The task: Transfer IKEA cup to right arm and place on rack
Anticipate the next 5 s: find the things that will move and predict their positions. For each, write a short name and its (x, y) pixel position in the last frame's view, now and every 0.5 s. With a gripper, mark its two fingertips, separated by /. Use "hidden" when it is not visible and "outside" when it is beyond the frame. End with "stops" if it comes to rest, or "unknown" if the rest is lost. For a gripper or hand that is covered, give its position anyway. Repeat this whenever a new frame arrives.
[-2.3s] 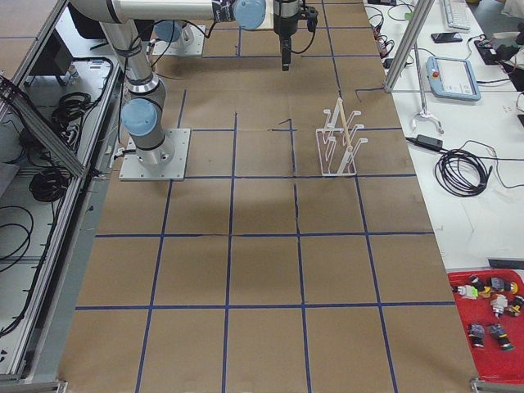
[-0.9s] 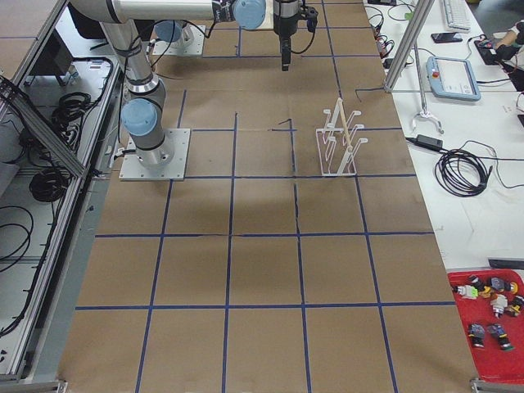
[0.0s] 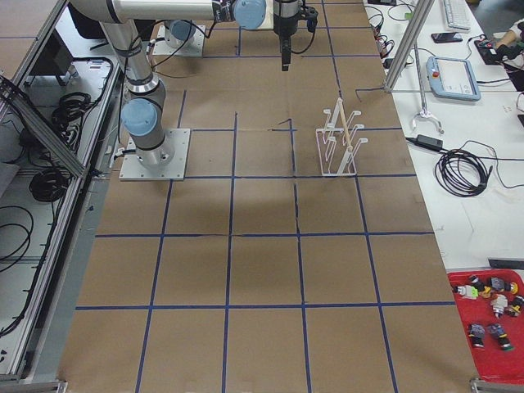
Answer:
robot's left gripper: outside outside (272, 8)/(273, 17) (275, 12)/(275, 21) (276, 13)/(276, 21) (277, 16)/(277, 17) (280, 5)/(280, 5) outside outside outside outside
robot's right gripper: (284, 54)/(285, 70) (284, 55)/(285, 71) (284, 55)/(285, 71) (284, 55)/(285, 71) (281, 59)/(282, 75) (279, 62)/(280, 78) (280, 60)/(281, 77) (292, 52)/(292, 70) (303, 36)/(296, 57) (311, 21)/(299, 44) (309, 18)/(297, 41)

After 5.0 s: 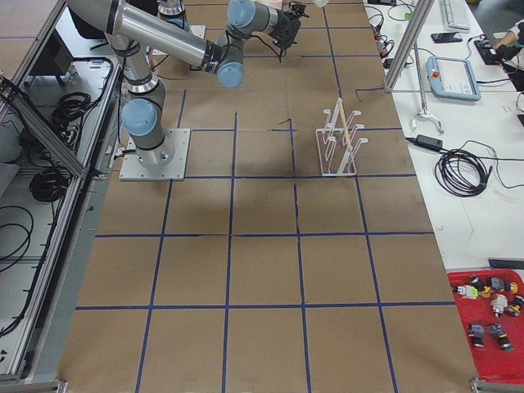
white cup: (320, 1) (314, 8) (308, 14) (306, 18) (307, 19) stops
robot's left gripper: outside (300, 8)/(299, 8) (298, 12)/(298, 12) (298, 15)/(297, 15) (298, 15)/(297, 15) (298, 15)/(297, 15) (298, 14)/(297, 14) (298, 14)/(297, 14) (298, 14)/(297, 14) (299, 13)/(298, 13) (302, 12)/(295, 12)
robot's right gripper: (308, 18)/(297, 41) (304, 19)/(293, 42) (305, 18)/(292, 39) (303, 20)/(290, 39) (308, 16)/(295, 34) (315, 13)/(302, 32) (318, 13)/(305, 32) (317, 13)/(304, 32) (316, 15)/(306, 29) stops

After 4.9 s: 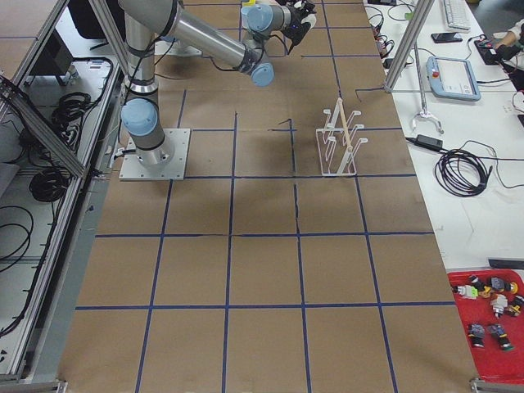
white cup: (308, 20) (315, 25) (323, 31) (334, 46) (348, 65) (358, 80) (364, 87) (370, 94) (368, 103) (360, 113) (355, 119)
robot's left gripper: (302, 13)/(295, 12) (305, 4)/(293, 3) outside outside outside outside outside outside outside outside outside/(248, 1)
robot's right gripper: (315, 14)/(306, 27) (315, 14)/(306, 28) (327, 21)/(318, 36) (337, 38)/(335, 56) (348, 60)/(352, 76) (369, 76)/(372, 90) (379, 88)/(383, 102) (381, 88)/(384, 101) (374, 95)/(378, 108) (366, 102)/(369, 115) (364, 99)/(367, 116)

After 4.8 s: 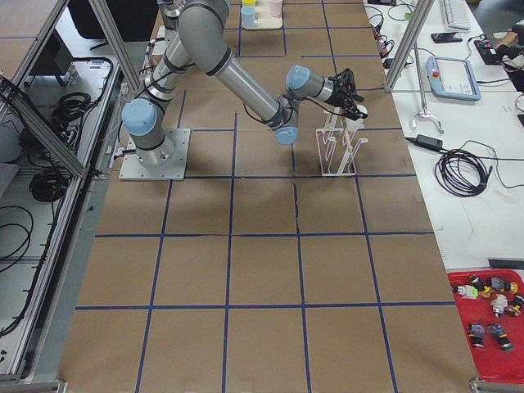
robot's left gripper: outside outside/(248, 4) (249, 5)/(248, 14) (250, 11)/(250, 20) (249, 13)/(248, 21) (248, 16)/(248, 17) (257, 7)/(257, 8) outside outside outside outside
robot's right gripper: (365, 102)/(367, 116) (367, 94)/(371, 111) (383, 68)/(388, 86) (389, 32)/(396, 53) (375, 13)/(375, 39) (341, 14)/(333, 40) (323, 15)/(313, 39) stops

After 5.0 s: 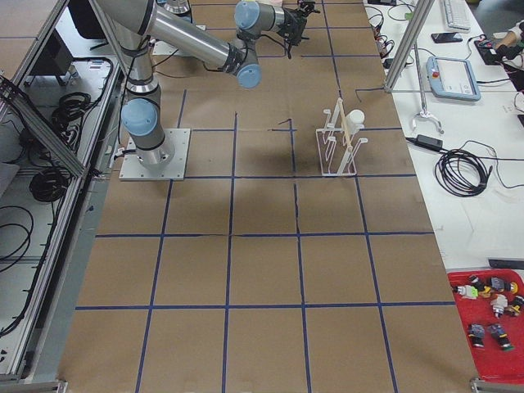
robot's left gripper: outside outside (311, 1)/(310, 1) (311, 4)/(310, 4) (310, 7)/(310, 7) stops
robot's right gripper: (319, 14)/(309, 37) (319, 14)/(308, 36) (319, 16)/(307, 37) (319, 17)/(307, 38) (318, 17)/(306, 38) (314, 9)/(302, 30) (319, 1)/(307, 21) (324, 0)/(312, 20) (327, 2)/(315, 22) stops

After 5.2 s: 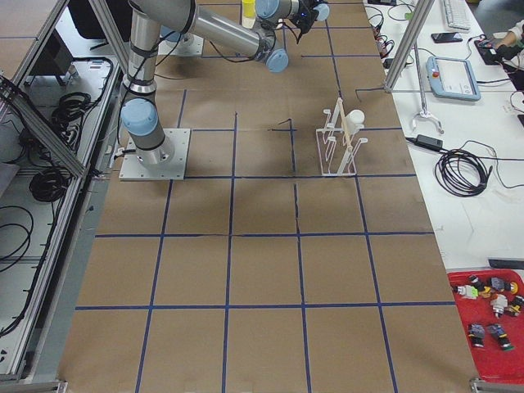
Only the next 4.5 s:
light blue cup: (320, 10) (320, 10) (322, 12) (331, 19) (341, 28) (354, 50) (367, 73) (375, 94) (374, 109) (373, 125)
robot's left gripper: (309, 8)/(309, 8) (312, 7)/(308, 7) (316, 1)/(302, 1) outside outside outside outside outside outside outside
robot's right gripper: (326, 4)/(317, 19) (325, 5)/(316, 19) (326, 4)/(317, 19) (335, 11)/(325, 26) (345, 20)/(339, 37) (353, 37)/(353, 55) (369, 68)/(375, 83) (379, 93)/(386, 108) (382, 113)/(390, 126) (375, 120)/(383, 133)

